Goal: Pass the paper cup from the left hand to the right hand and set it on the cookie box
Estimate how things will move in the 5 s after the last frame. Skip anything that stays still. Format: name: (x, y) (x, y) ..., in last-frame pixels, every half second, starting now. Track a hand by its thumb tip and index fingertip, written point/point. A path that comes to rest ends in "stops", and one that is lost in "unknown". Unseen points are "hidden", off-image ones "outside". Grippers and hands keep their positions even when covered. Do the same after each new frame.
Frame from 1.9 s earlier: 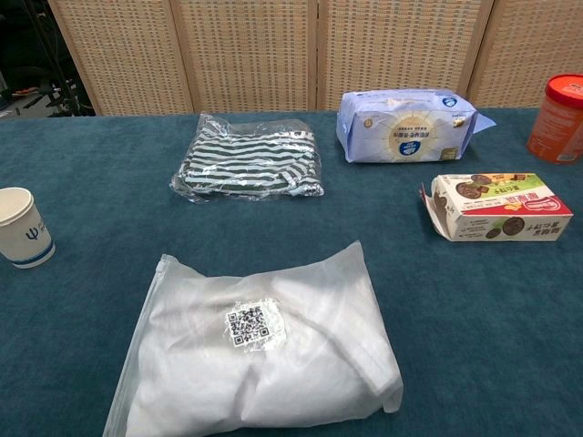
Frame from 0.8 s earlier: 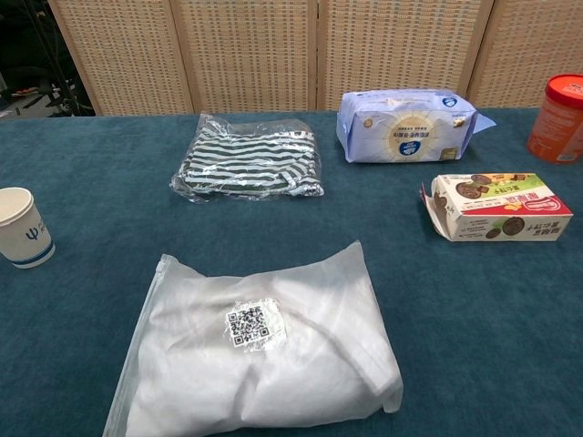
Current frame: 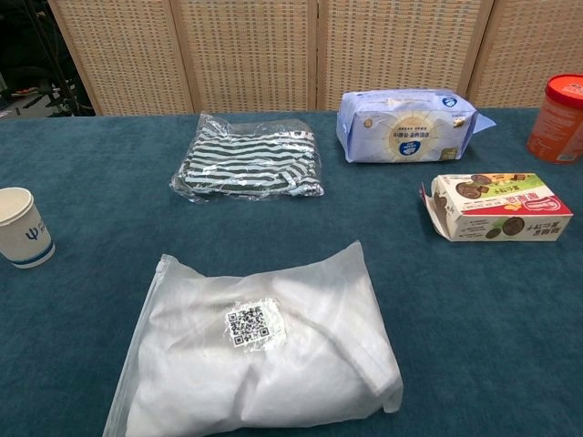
white paper cup with blue stripe: (21, 228) (21, 228) (21, 228) (21, 228) (21, 228) (21, 228) (21, 228) (18, 227) (19, 217) (35, 180) (78, 144)
left robot hand: outside outside outside outside (0, 218)/(19, 159) (0, 225)/(29, 173) (0, 232)/(35, 193) (0, 233)/(30, 200) (0, 222)/(25, 187) (7, 184)/(41, 146) (55, 144)/(89, 104)

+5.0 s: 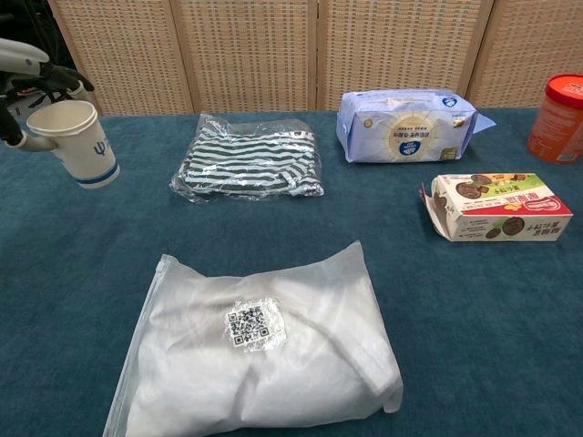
white paper cup with blue stripe: (78, 144) (189, 132) (271, 153) (304, 175) (305, 194) (304, 199) stops
left robot hand: (55, 144)/(89, 104) (171, 131)/(200, 96) (258, 153)/(281, 117) (294, 180)/(316, 140) (289, 203)/(318, 158) (280, 189)/(316, 128) (192, 127)/(239, 39) outside outside outside outside
right robot hand: outside outside outside outside outside outside outside outside outside (556, 147)/(493, 36) (411, 168)/(365, 89)

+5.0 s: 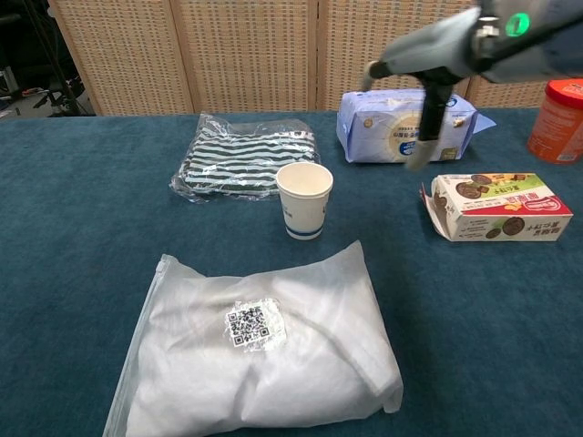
white paper cup with blue stripe: (304, 199) (304, 199) (304, 199) (304, 199) (304, 199) (304, 199) (304, 201) (306, 203) (336, 171) (385, 142) (443, 141)
right robot hand: (411, 168)/(365, 89) (331, 188)/(292, 111) (331, 196)/(299, 128) (332, 208)/(303, 145) (330, 216)/(301, 154) (329, 218)/(301, 157) (323, 214)/(304, 165) (321, 213)/(306, 168) (351, 180)/(336, 135) (400, 150)/(386, 105) (460, 148)/(448, 104)

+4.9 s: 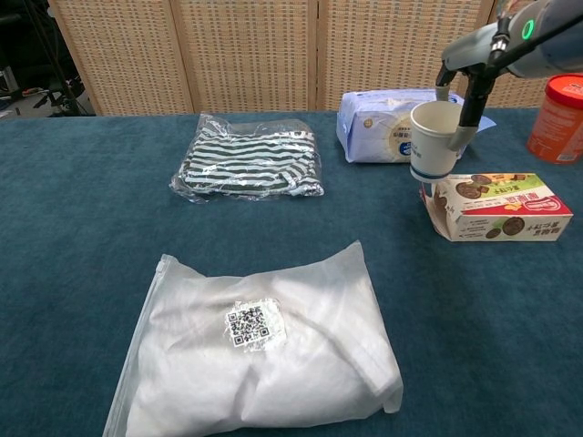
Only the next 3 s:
white paper cup with blue stripe: (437, 141) (468, 142) (495, 148) (514, 156) (528, 162) stops
right robot hand: (454, 147)/(442, 104) (486, 148)/(474, 105) (513, 154)/(504, 111) (533, 163)/(524, 119) (547, 170)/(528, 122) (571, 146)/(546, 76) outside

